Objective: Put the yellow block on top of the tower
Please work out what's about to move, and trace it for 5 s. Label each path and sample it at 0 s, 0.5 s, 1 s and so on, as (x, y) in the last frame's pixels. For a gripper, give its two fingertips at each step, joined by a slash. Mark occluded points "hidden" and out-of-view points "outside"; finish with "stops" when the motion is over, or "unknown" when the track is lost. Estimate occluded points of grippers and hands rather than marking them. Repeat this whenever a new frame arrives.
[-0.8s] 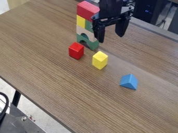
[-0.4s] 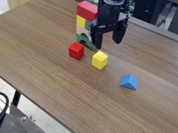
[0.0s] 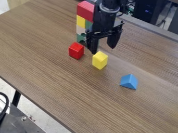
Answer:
yellow cube: (100, 60) (100, 60) (100, 59) (113, 47) hidden hidden hidden hidden (100, 1) (97, 1) (96, 0)
black robot gripper: (94, 54)/(113, 48) (95, 60)/(112, 52) (96, 64)/(109, 57) (108, 53)/(121, 46) outside outside outside outside (98, 1)/(108, 0) (94, 1)/(105, 0) (93, 1)/(104, 0)

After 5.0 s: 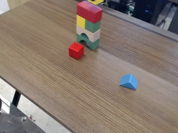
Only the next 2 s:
yellow cube: (96, 0) (94, 1) (92, 3) stops
black robot gripper: (93, 1)/(104, 0) (92, 2)/(103, 0) (90, 6)/(100, 0) (88, 6)/(103, 0) (92, 2)/(108, 0)

